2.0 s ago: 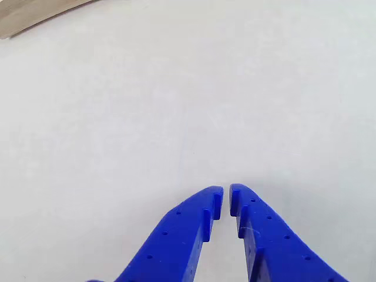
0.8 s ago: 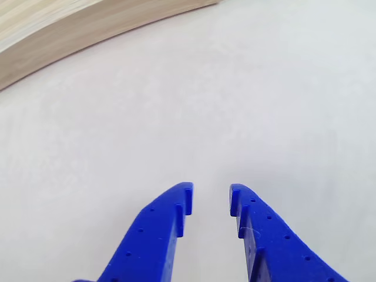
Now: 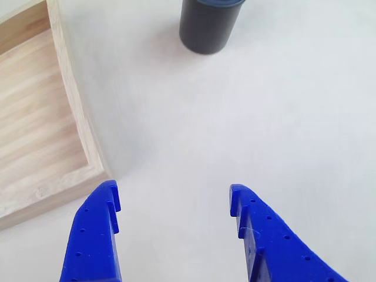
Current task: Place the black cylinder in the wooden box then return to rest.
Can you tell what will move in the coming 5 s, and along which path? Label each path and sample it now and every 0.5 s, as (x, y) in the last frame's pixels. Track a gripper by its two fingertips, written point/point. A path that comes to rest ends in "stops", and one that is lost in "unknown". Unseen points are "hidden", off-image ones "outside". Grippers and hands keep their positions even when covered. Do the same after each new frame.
black cylinder: (211, 8) (198, 89) (165, 127) (162, 142) (170, 168) (173, 197) (180, 210) stops
blue gripper: (112, 183)/(234, 186) (104, 183)/(234, 186) (101, 183)/(234, 186) (98, 184)/(234, 186) (96, 184)/(234, 186) (96, 184)/(234, 186) (114, 183)/(236, 187) (125, 182)/(238, 187) stops

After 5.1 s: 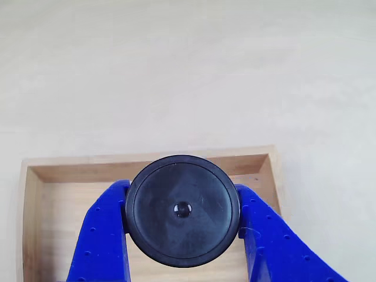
black cylinder: (182, 211) (182, 211) (182, 211) (182, 211) (182, 211) (182, 211) (182, 208) (189, 182) (195, 156) hidden hidden
blue gripper: (125, 182)/(238, 187) (125, 182)/(238, 187) (125, 182)/(238, 187) (125, 182)/(238, 187) (125, 182)/(238, 187) (118, 182)/(238, 187) (94, 184)/(237, 186) (105, 183)/(236, 186) (117, 182)/(235, 186) (142, 184)/(234, 186) (177, 186)/(234, 186)

